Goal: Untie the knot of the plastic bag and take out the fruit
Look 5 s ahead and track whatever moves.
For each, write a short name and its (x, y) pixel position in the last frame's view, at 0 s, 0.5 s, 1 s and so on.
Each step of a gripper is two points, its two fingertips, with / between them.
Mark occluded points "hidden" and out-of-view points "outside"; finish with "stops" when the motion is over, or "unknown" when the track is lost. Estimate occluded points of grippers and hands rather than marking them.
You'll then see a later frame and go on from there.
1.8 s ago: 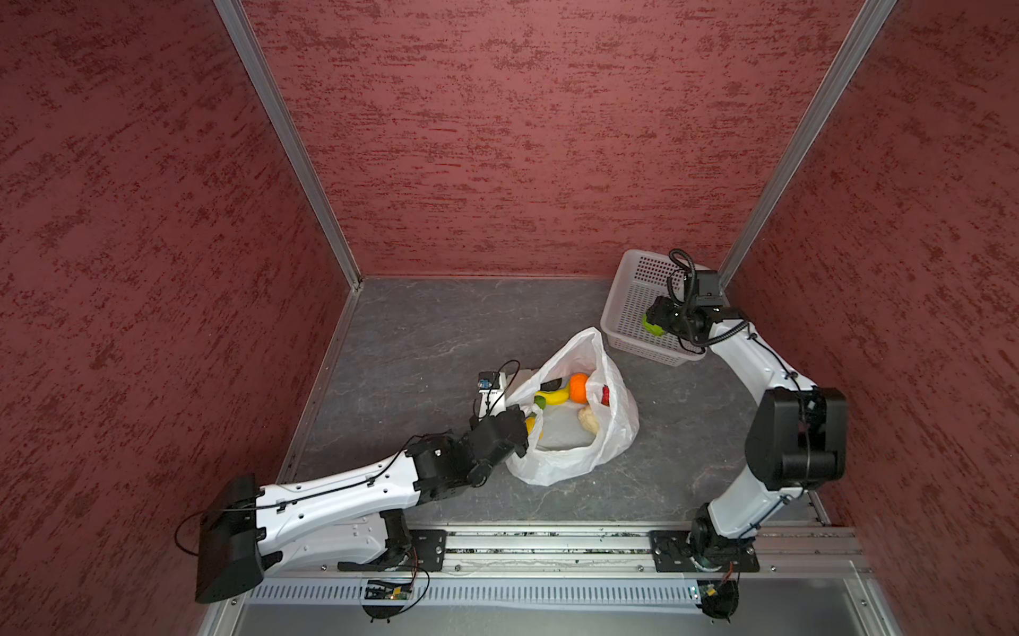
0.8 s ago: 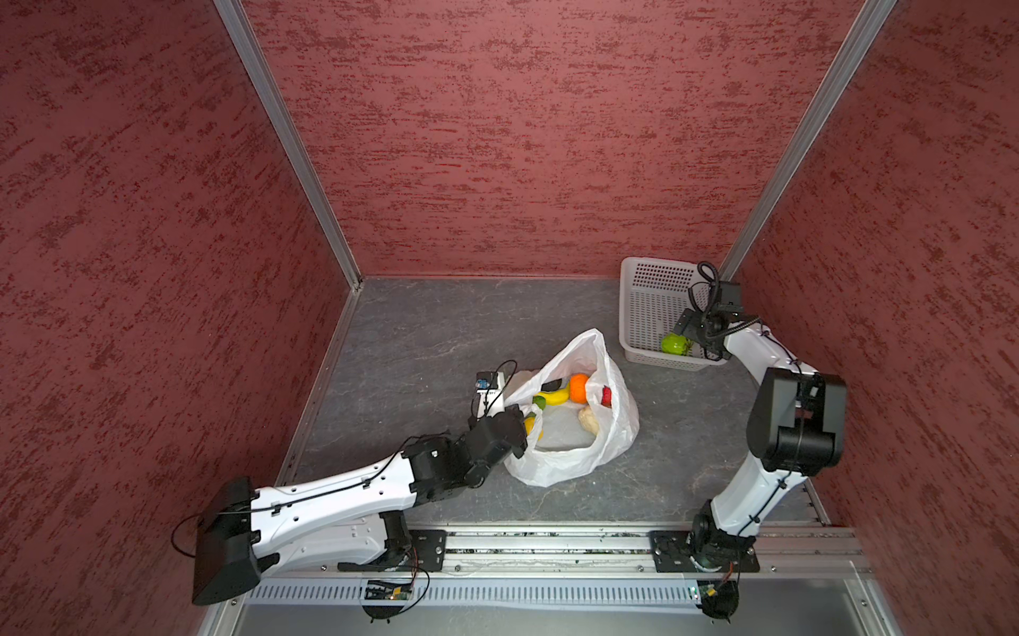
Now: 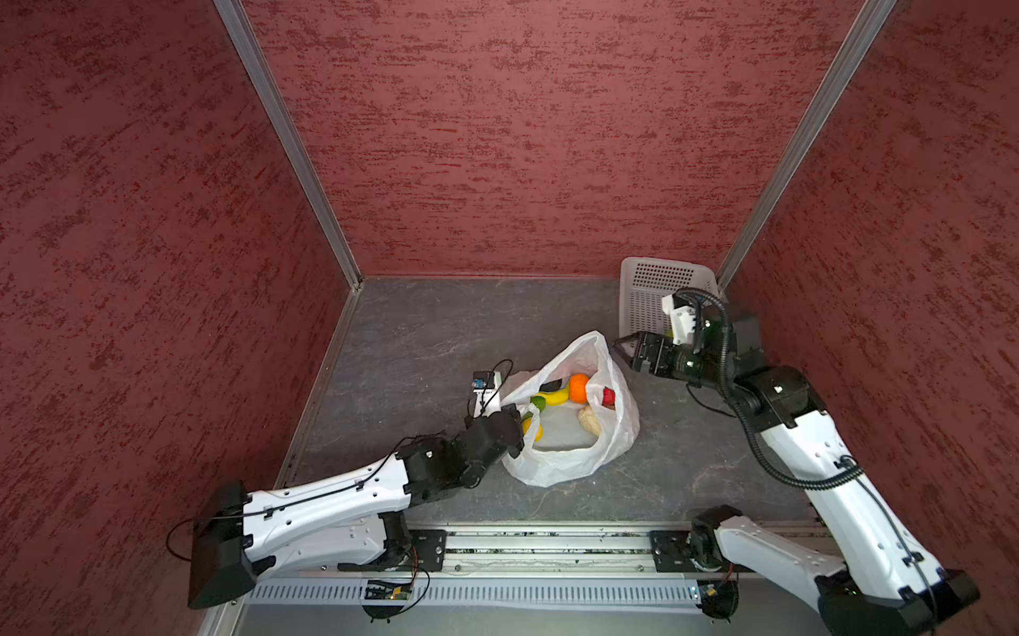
small yellow lemon: (532, 428) (532, 429) (533, 434) hidden hidden hidden hidden (556, 404) (584, 369) (612, 333) (648, 312)
robot's right gripper: (614, 345)/(646, 350) (550, 410)/(582, 406) (540, 436)/(573, 430) (520, 432)/(552, 429) (514, 438)/(546, 437) (530, 435)/(549, 436) (537, 427)/(555, 428) (539, 425)/(556, 425) (549, 419)/(567, 417) (596, 344)/(614, 346) (646, 313)/(664, 320)

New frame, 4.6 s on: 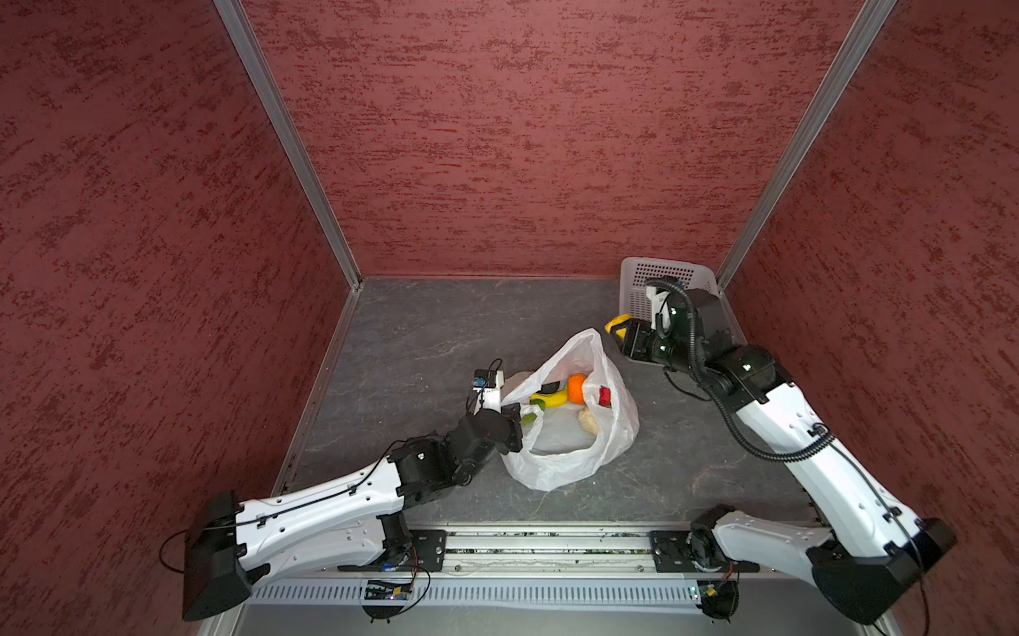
small yellow lemon: (618, 326) (648, 312) (648, 340) stops
robot's right gripper: (613, 330)/(633, 333) (648, 316)/(665, 323) (641, 323)/(670, 334) (641, 311)/(673, 324) (629, 322)/(661, 330) (557, 396)/(588, 392) (543, 426)/(573, 424) (532, 418)/(556, 423) (521, 412)/(545, 422) (518, 414)/(543, 425) (522, 410)/(533, 416)

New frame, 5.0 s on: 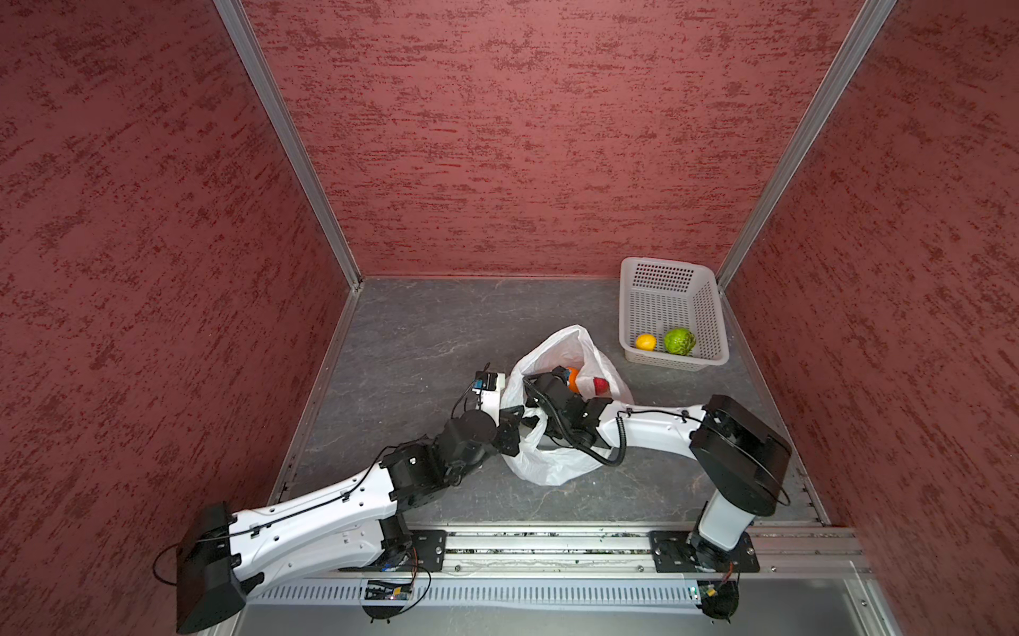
yellow-green mango: hidden (527, 425) (526, 429) (526, 435) (530, 439) (540, 445) (538, 446) (537, 447) (544, 446) (555, 429) (575, 402)
robot's left gripper: (523, 409)/(523, 409) (522, 408)/(523, 408) (525, 413)/(525, 413) (520, 424)/(520, 424) (520, 428)/(520, 428) (521, 430)/(521, 430) (528, 436)/(529, 436) (528, 434)/(529, 434) (528, 433)/(529, 433) (524, 426)/(524, 426) (522, 421)/(522, 421)
robot's right gripper: (522, 410)/(533, 416) (546, 415)/(558, 420) (545, 415)/(566, 423) (524, 418)/(558, 430) (524, 417)/(551, 427) (541, 420)/(558, 427) (538, 418)/(564, 430) (529, 433)/(555, 444) (537, 431)/(552, 438) (552, 413)/(567, 418) (559, 386)/(575, 388)

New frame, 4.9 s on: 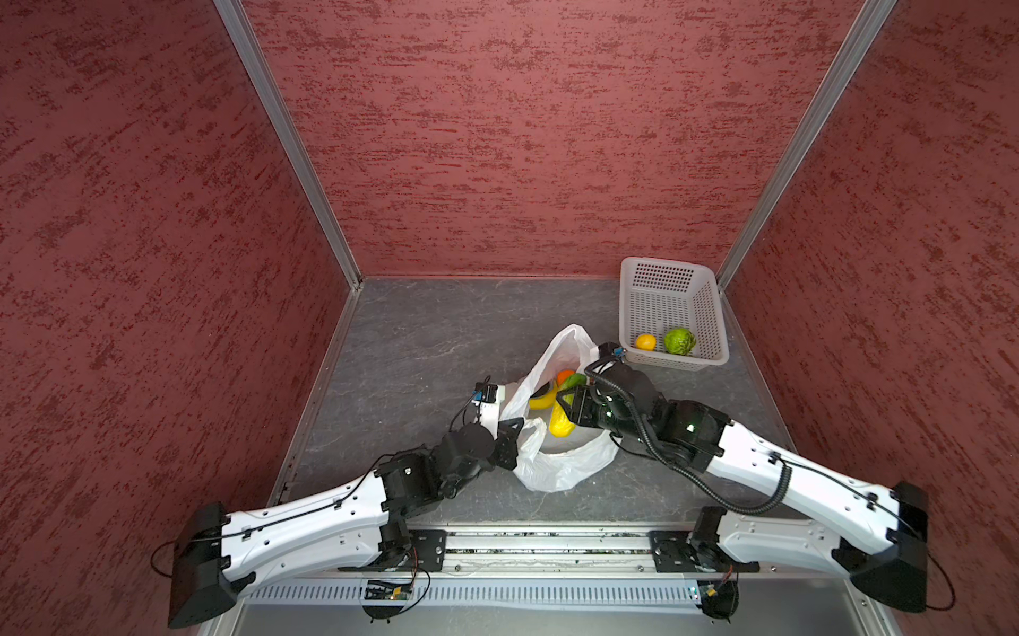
yellow-green mango: (564, 413) (618, 358) (653, 323) (662, 323) (672, 326) hidden (678, 316) stops
robot's right gripper: (558, 396)/(574, 398) (610, 334)/(626, 340) (664, 302)/(678, 312) (653, 301)/(672, 314) (651, 298)/(676, 315) (628, 317)/(656, 328) (561, 383)/(591, 381) (548, 420)/(578, 413) (537, 415)/(567, 410) (544, 391)/(577, 390) (547, 385)/(579, 387)

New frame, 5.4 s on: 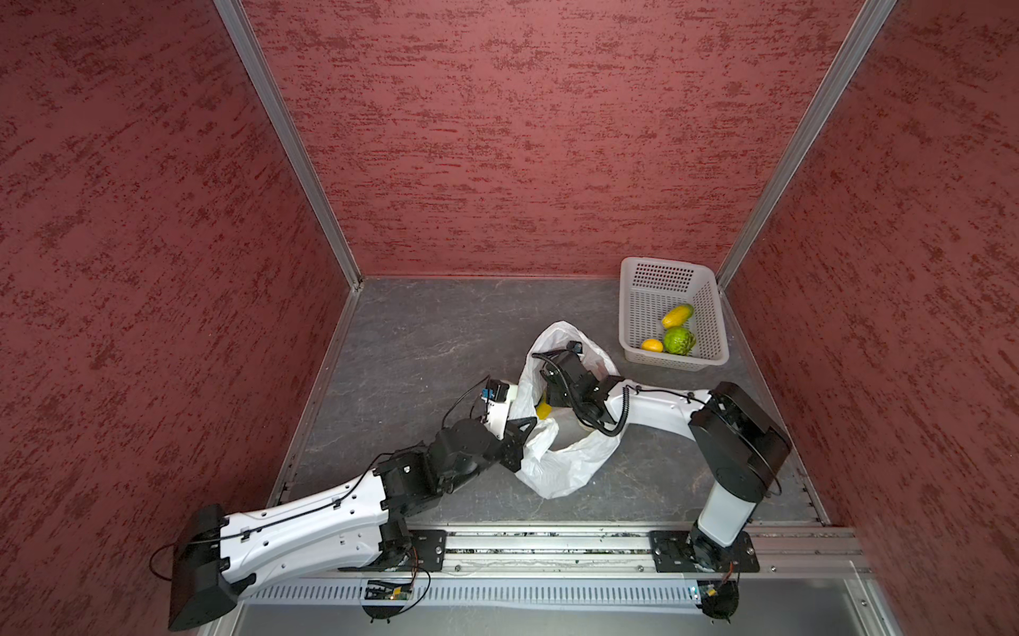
orange fruit: hidden hidden hidden (572, 388) (610, 359) (647, 330) (654, 316) (640, 296) stops
robot's right gripper: (550, 386)/(572, 387) (552, 390)/(573, 392) (549, 395)/(568, 396) (555, 383)/(574, 383) (592, 341)/(612, 345) (655, 307)/(675, 316) (649, 310)/(673, 321) (645, 304)/(676, 318) (648, 299)/(680, 313) (599, 330)/(633, 334) (543, 402)/(577, 395)

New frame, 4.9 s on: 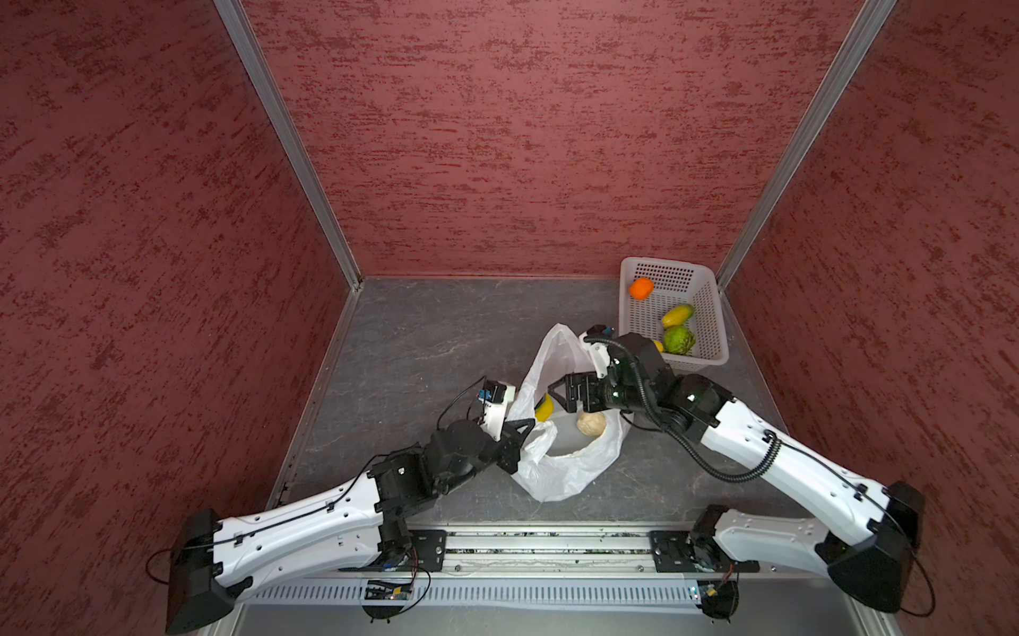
beige pear: (591, 421) hidden hidden hidden hidden hidden hidden hidden hidden (572, 388) (600, 360)
robot's left gripper: (534, 422)/(534, 423) (531, 421)/(532, 422) (540, 430)/(540, 431) (543, 436)/(543, 436) (555, 442)/(555, 443) (564, 443)/(565, 443) (565, 443)/(566, 444) (562, 441)/(562, 441) (551, 436)/(552, 437) (541, 436)/(541, 436) (536, 436)/(536, 436)
robot's right gripper: (550, 389)/(584, 384) (535, 417)/(571, 409) (535, 432)/(572, 425) (552, 450)/(591, 446) (562, 413)/(600, 420) (573, 399)/(610, 410) (567, 399)/(603, 411) (568, 399)/(589, 406) (551, 401)/(571, 407) (560, 394)/(581, 398) (586, 355)/(607, 361)

